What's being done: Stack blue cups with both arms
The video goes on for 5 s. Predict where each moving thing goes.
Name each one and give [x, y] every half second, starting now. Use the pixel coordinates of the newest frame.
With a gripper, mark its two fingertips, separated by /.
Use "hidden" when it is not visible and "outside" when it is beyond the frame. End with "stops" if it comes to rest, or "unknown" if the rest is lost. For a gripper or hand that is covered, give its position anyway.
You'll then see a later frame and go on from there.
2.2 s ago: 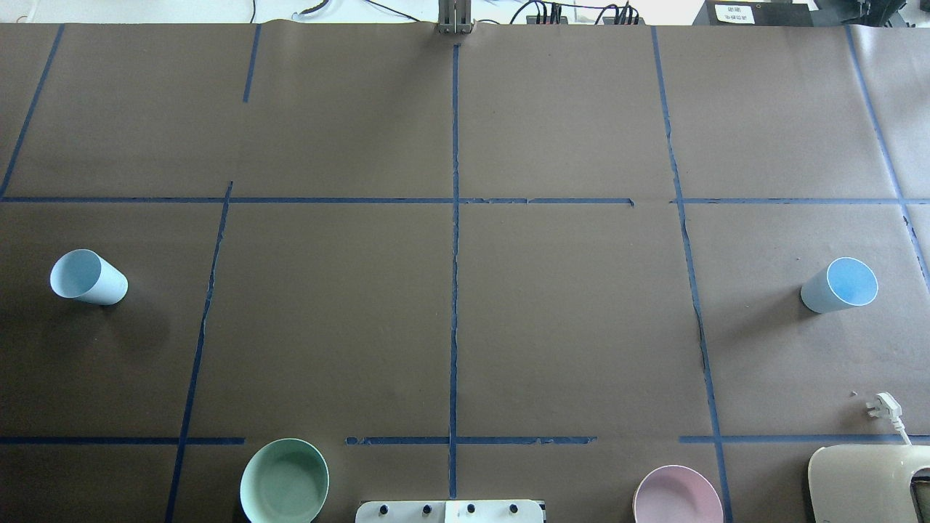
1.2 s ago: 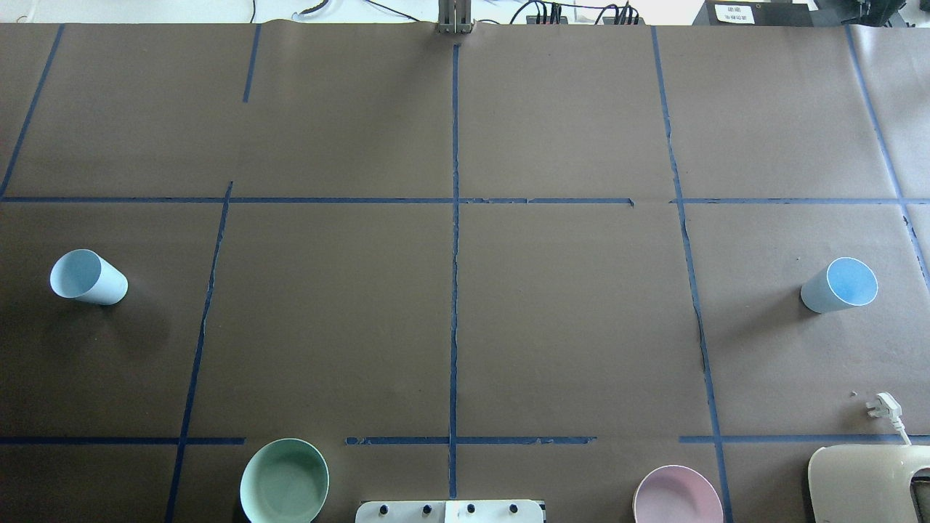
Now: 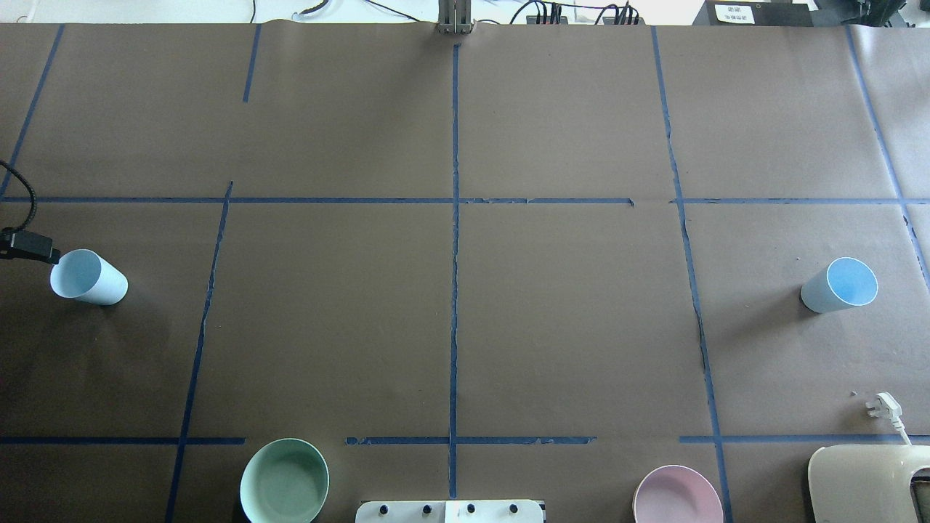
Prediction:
pale blue cup: [89, 278] [89, 278] [95, 279] [126, 272] [218, 232] [318, 222] [377, 246] [435, 270] [446, 275] stops
robot's left gripper: outside/[53, 249] [22, 271]/[77, 271] [47, 276]/[76, 277] [103, 273]/[105, 273] [205, 214]/[207, 213] [366, 235]/[368, 234] [418, 265]/[420, 265] [420, 277]/[440, 275] [331, 248]/[389, 245] [131, 208]/[190, 221] outside

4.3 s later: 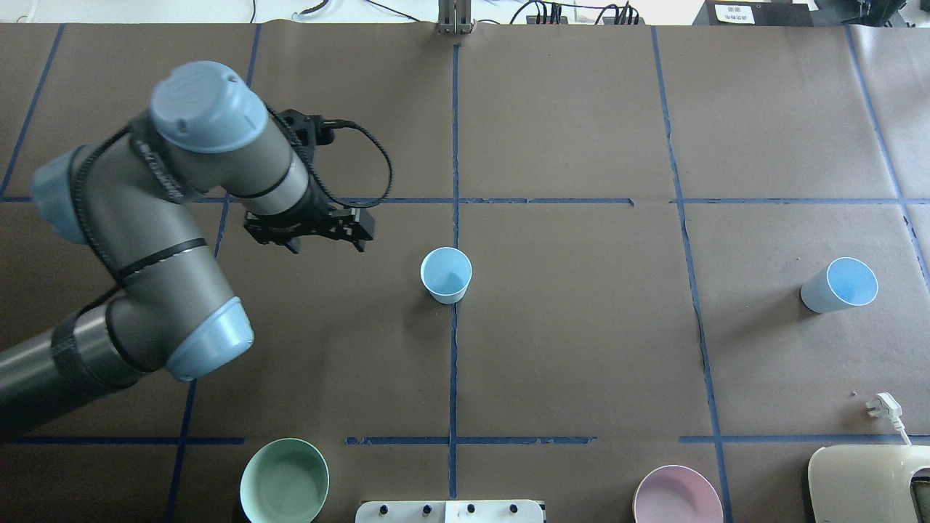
blue cup: [840, 285] [840, 285] [840, 285] [840, 285] [840, 285] [840, 285] [821, 272] [797, 256] [756, 233] [577, 230] [449, 243]
robot's left gripper: [223, 225]/[282, 232] outside/[34, 210] outside outside outside outside outside outside outside stops
robot's right gripper: outside outside [912, 239]/outside [865, 264]/[917, 257] [869, 272]/[922, 267] [858, 284]/[908, 278] [852, 282]/[873, 279] [819, 259]/[821, 258] [732, 222]/[734, 222] [547, 233]/[550, 234] [471, 248]/[473, 249]

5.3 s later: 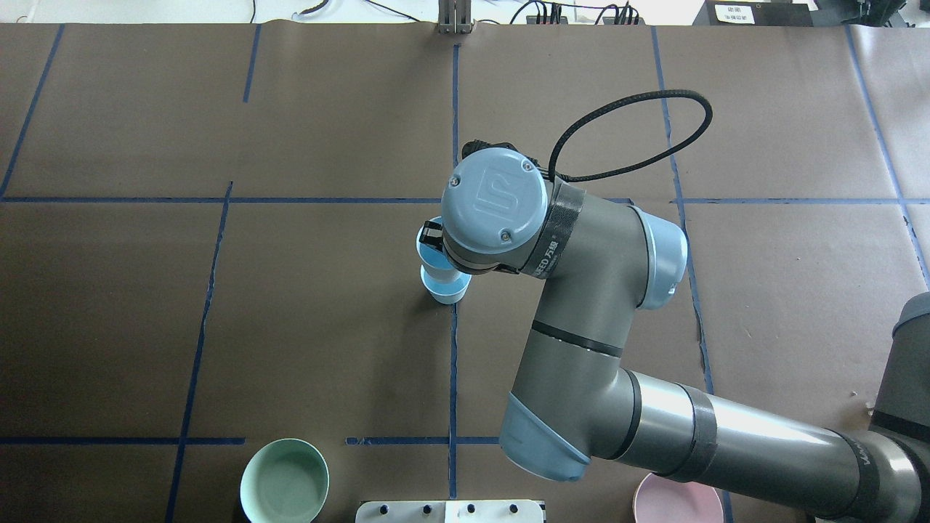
blue cup: [442, 251] [443, 267] stops
robot's right gripper: [467, 260]/[469, 261] [466, 269]/[472, 270] [463, 251]/[517, 261] [630, 204]/[689, 199] [887, 207]/outside outside outside outside outside outside outside

